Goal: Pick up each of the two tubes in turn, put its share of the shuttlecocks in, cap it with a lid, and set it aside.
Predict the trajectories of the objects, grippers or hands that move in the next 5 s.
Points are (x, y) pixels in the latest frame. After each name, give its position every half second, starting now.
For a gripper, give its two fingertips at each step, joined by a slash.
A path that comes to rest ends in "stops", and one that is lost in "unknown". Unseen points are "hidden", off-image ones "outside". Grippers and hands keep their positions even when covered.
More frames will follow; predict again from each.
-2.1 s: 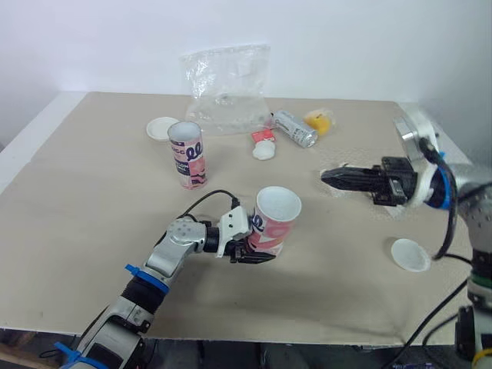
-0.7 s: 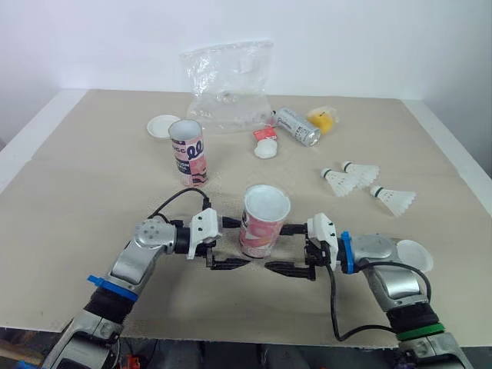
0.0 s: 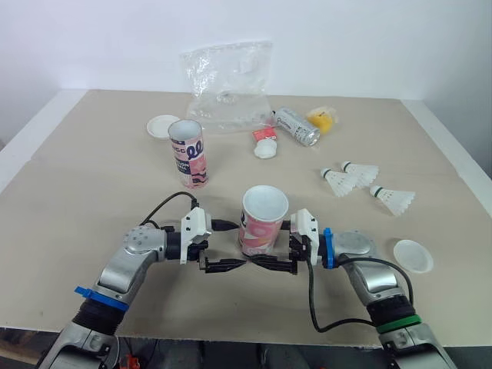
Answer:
pink patterned tube with white cap: (261, 221) (255, 221) (253, 221) (261, 222) (291, 210) (358, 192) (470, 200) (486, 223) (486, 231) (481, 241) (479, 244)
left gripper: (247, 261)/(240, 226) (242, 263)/(235, 227) (240, 263)/(233, 226) (243, 261)/(237, 224) (248, 261)/(242, 224) (255, 265)/(250, 226) (267, 271)/(262, 230) (269, 270)/(263, 228) stops
right gripper: (249, 258)/(260, 224) (236, 257)/(249, 227) (232, 256)/(245, 228) (238, 255)/(251, 228) (258, 239)/(274, 215) (308, 212)/(331, 195) (413, 209)/(440, 201) (439, 227)/(466, 220) (444, 231)/(471, 225) (444, 240)/(472, 233) (447, 246)/(478, 238)

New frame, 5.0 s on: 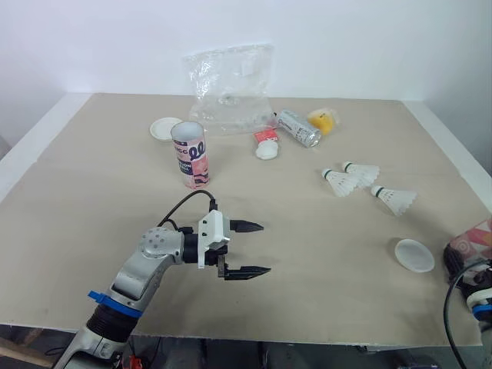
pink tube with navy lettering: (189, 155) (189, 155) (189, 155) (189, 155) (189, 155) (189, 155) (190, 153) (191, 152) (193, 149) (192, 148) (228, 191)
left gripper: (271, 269)/(264, 228) (270, 266)/(263, 227) (270, 258)/(262, 219) (247, 230)/(230, 201) (217, 198)/(189, 185) (206, 183)/(176, 176) (208, 177)/(179, 170) (211, 174)/(182, 165) (212, 170)/(183, 161) (211, 170)/(184, 160) (233, 220)/(221, 198)
right gripper: (447, 246)/(478, 238) (444, 264)/(487, 274) (356, 252)/(379, 232) (298, 238)/(309, 206) (279, 227)/(287, 195) (275, 223)/(284, 192) (274, 221)/(284, 190) (271, 222)/(282, 191) (271, 223)/(281, 192) (272, 226)/(283, 195) (293, 221)/(311, 196)

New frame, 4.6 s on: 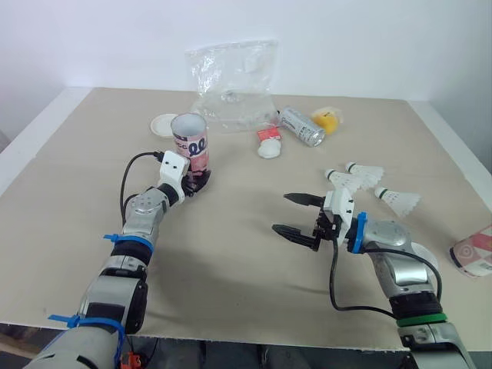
pink tube with navy lettering: (191, 148) (238, 201) (259, 227) (261, 225) (262, 223) (261, 220) (260, 214) (262, 211) (262, 209) (264, 210) (269, 212)
white shuttlecock: (338, 181) (338, 181) (338, 181) (338, 181) (339, 179) (337, 162) (324, 149) (301, 172) (274, 195) (270, 202) (275, 203)
left gripper: (211, 170)/(184, 160) (238, 232)/(230, 208) (246, 262)/(249, 233) (245, 259)/(250, 232) (248, 257)/(252, 229) (247, 254)/(250, 226) (247, 249)/(250, 221) (249, 247)/(252, 219) (250, 245)/(252, 217) (252, 246)/(254, 218) (257, 248)/(259, 220)
right gripper: (272, 227)/(283, 195) (298, 219)/(319, 196) (319, 193)/(347, 182) (317, 185)/(345, 180) (321, 178)/(333, 173) (322, 164)/(328, 161) (312, 161)/(316, 159) (294, 190)/(298, 184) (291, 212)/(282, 176) (348, 176)/(372, 151) (381, 197)/(417, 187)

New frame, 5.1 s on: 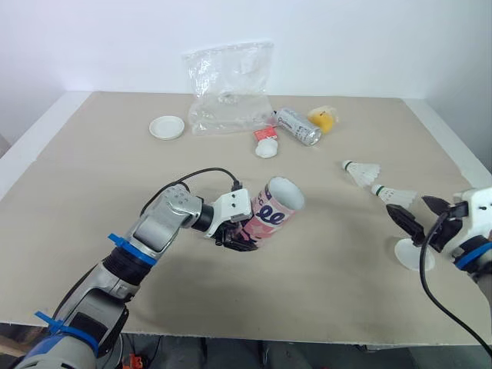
white shuttlecock: (393, 198) (393, 198) (393, 198) (386, 197) (353, 187) (320, 178) (294, 178) (278, 191) (272, 195) stops
left gripper: (258, 248)/(261, 221) (258, 247)/(261, 219) (256, 246)/(258, 219) (254, 246)/(256, 218) (254, 245)/(256, 217) (254, 244)/(256, 216) stops
right gripper: (386, 205)/(422, 197) (374, 208)/(404, 201) (371, 203)/(391, 199) (363, 199)/(376, 196) (339, 195)/(348, 192) (314, 192)/(320, 188) (309, 181)/(317, 172) (330, 158)/(352, 137) (350, 179)/(379, 171) (341, 177)/(368, 173) (334, 170)/(355, 165)

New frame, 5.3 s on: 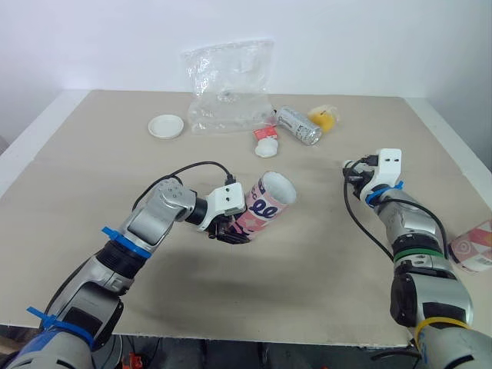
white shuttlecock: (361, 171) (355, 156) (313, 167) (291, 178) (275, 194) (278, 197) hidden hidden hidden (274, 191) (273, 191)
left gripper: (251, 241)/(253, 214) (250, 241)/(252, 213) (253, 242)/(255, 214) (254, 242)/(256, 214) (253, 242)/(255, 214) (251, 240)/(254, 213) (250, 239)/(254, 213) (249, 239)/(254, 212) (249, 240)/(253, 213) (253, 237)/(255, 210) (268, 238)/(263, 212)
right gripper: (343, 170)/(350, 167) (341, 158)/(347, 157) (307, 181)/(311, 177) (288, 198)/(291, 191) (297, 200)/(295, 150) (303, 182)/(304, 163) (282, 193)/(282, 182) (267, 201)/(265, 197) (270, 198)/(268, 194) (288, 183)/(287, 179) (333, 183)/(335, 178)

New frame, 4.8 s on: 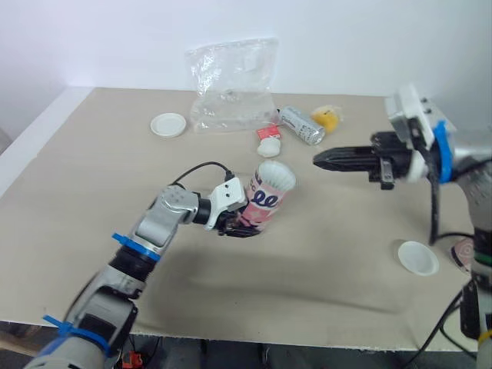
pink tube with navy lettering: (266, 198) (270, 216) (281, 227) (286, 233) (288, 232) (289, 231) (291, 226) (293, 220) stops
white shuttlecock: (272, 184) (273, 202) (283, 216) (290, 223) (292, 223) (293, 221) (296, 215) (299, 208) (298, 208) hidden hidden
translucent white round lid: (414, 254) (414, 254) (414, 254) (414, 254) (407, 249) (399, 243) (363, 215) (319, 182) (309, 195) (301, 198) (304, 198)
left gripper: (261, 232)/(258, 206) (279, 247)/(270, 222) (288, 260)/(280, 233) (292, 266)/(284, 238) (292, 265)/(285, 237) (291, 263)/(285, 236) (292, 259)/(286, 231) (292, 254)/(287, 227) stops
right gripper: (313, 163)/(314, 158) (363, 213)/(368, 206) (392, 262)/(407, 241) (389, 276)/(405, 251) (389, 268)/(399, 250) (391, 255)/(396, 248) (363, 232)/(364, 226) (327, 205)/(325, 199) (320, 217)/(318, 211) (313, 219)/(311, 213) (317, 217)/(315, 211)

